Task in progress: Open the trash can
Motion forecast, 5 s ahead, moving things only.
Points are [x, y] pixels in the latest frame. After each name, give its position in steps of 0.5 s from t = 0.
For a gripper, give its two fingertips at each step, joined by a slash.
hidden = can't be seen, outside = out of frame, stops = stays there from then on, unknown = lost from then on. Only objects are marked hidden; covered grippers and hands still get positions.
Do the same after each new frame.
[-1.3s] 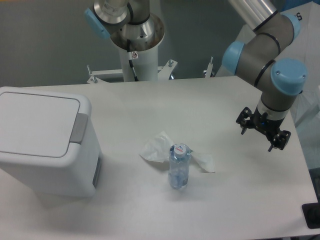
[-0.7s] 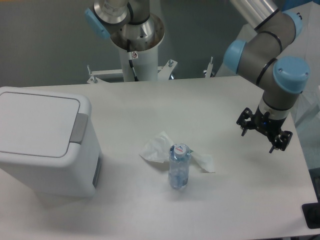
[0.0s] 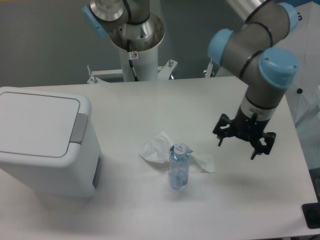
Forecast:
white trash can lid: [36, 124] [36, 124] [36, 124] [36, 124] [36, 124] [36, 124] [36, 124] [36, 124] [29, 118] [15, 107] [2, 101]
gripper: [250, 157]/[221, 145] [232, 153]/[198, 144] [186, 154]/[147, 142] [149, 148]/[110, 133] [128, 141]/[90, 125] [112, 140]/[77, 123] [112, 144]/[77, 129] [115, 148]/[81, 133] stops

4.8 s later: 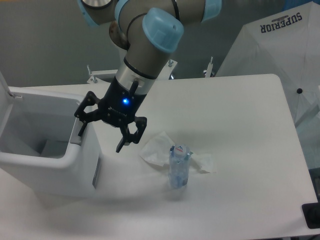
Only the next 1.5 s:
gripper: [116, 150]/[81, 134] [149, 150]/[111, 135] [206, 157]/[170, 143] [242, 160]/[209, 147]

